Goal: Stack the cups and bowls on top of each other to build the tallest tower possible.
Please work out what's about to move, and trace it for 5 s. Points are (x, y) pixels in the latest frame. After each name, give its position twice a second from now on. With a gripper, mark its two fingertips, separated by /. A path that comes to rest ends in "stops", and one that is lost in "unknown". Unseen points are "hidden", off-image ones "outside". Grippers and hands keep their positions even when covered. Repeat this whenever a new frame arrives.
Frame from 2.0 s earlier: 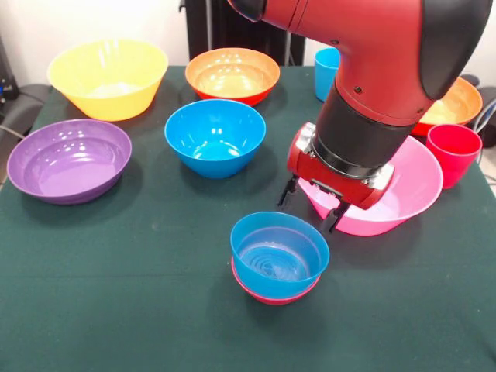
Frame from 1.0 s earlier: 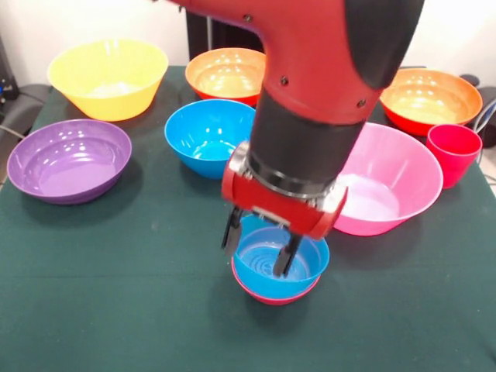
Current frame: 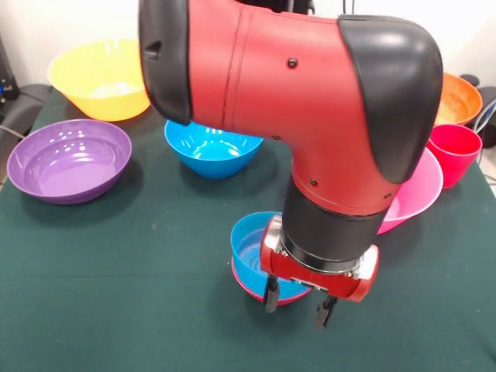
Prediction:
gripper: (312, 327)/(275, 313) (311, 311)/(271, 302) (296, 294)/(252, 288) (291, 279)/(244, 276) (241, 235)/(196, 236) (197, 217)/(155, 220) (213, 221)/(175, 225) (250, 229)/(212, 236) (263, 238)/(227, 246) (256, 259)/(220, 267) (254, 278)/(220, 286)

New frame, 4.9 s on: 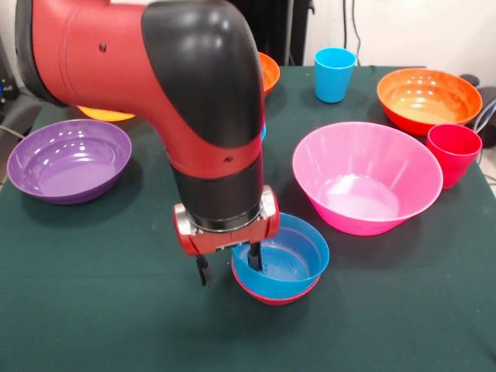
gripper: (253, 273)/(219, 281) (261, 286)/(228, 294) (261, 287)/(229, 295) (260, 286)/(226, 294) (256, 272)/(219, 281) (251, 226)/(210, 236) (221, 150)/(176, 156) (205, 74)/(165, 76) (202, 33)/(167, 32) (193, 36)/(163, 34) (196, 54)/(167, 51)

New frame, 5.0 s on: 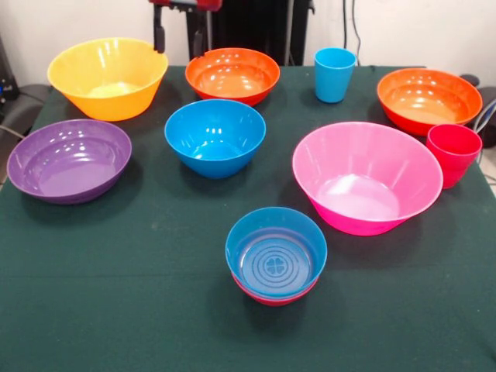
gripper: (196, 56)/(168, 52) (223, 72)/(195, 69) (269, 82)/(242, 79) (272, 99)/(246, 97) (244, 121)/(219, 118) (247, 132)/(222, 128) (258, 130)/(232, 127) (259, 116)/(232, 113) (266, 113)/(239, 110) (273, 124)/(247, 120) (276, 132)/(251, 128)

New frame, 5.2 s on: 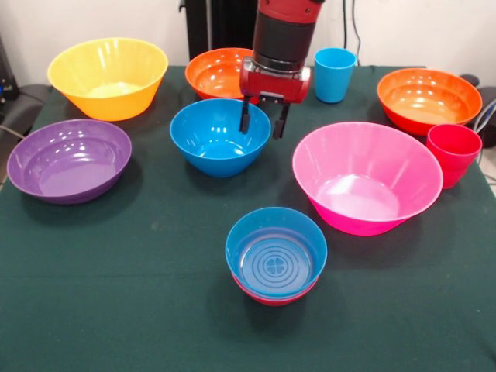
large glossy blue bowl: (220, 137) (218, 137) (210, 136) (206, 138) (205, 141) (205, 147) (199, 158) (196, 160) (198, 149) (201, 155) (204, 204)
gripper: (275, 137)/(250, 133) (274, 142)/(250, 138) (259, 138)/(257, 138) (253, 138)/(253, 138) (254, 146)/(254, 146) (260, 157)/(260, 157) (255, 176)/(255, 176) (258, 188)/(258, 188) (264, 171)/(264, 171) (276, 180)/(276, 180) (280, 235)/(280, 235)

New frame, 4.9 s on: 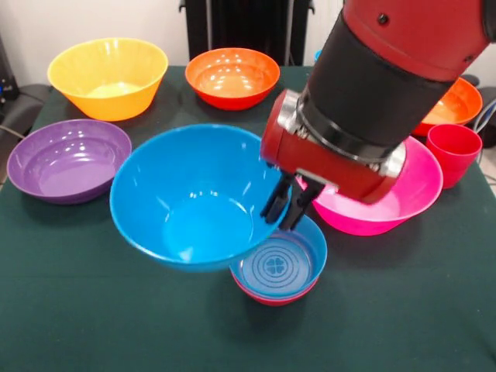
large glossy blue bowl: (201, 197) (219, 234) (258, 243) (272, 243) (291, 236) (320, 210) (337, 186) (308, 195) (255, 202) (248, 209) (248, 216)
gripper: (280, 225)/(280, 225) (291, 264)/(291, 264) (329, 276)/(329, 276) (343, 278)/(343, 278) (361, 272)/(361, 272) (386, 246)/(386, 246) (400, 223)/(400, 223) (373, 231)/(373, 231) (317, 241)/(317, 241) (310, 248)/(310, 248) (310, 255)/(310, 255)

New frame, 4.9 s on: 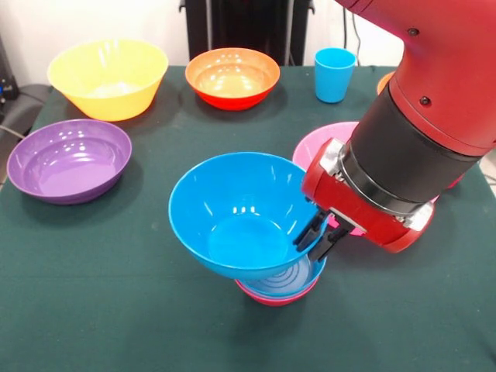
small translucent blue bowl: (276, 253) (276, 253) (276, 253) (276, 253) (276, 253) (276, 253) (277, 255) (277, 258) (279, 263) (282, 265) (283, 265)
small red bowl: (275, 267) (275, 267) (275, 267) (275, 267) (275, 267) (275, 267) (276, 269) (277, 272) (279, 276) stops
large glossy blue bowl: (247, 215) (250, 216) (254, 216) (255, 219) (256, 230) (257, 237) (272, 237) (283, 238) (287, 242) (290, 243) (288, 237)
gripper: (309, 255)/(309, 255) (312, 255)/(312, 255) (316, 255)/(316, 255) (316, 257)/(316, 257) (317, 268)/(317, 268) (315, 274)/(315, 274) (328, 274)/(328, 274) (341, 274)/(341, 274) (349, 277)/(349, 277) (350, 277)/(350, 277) (343, 270)/(343, 270)

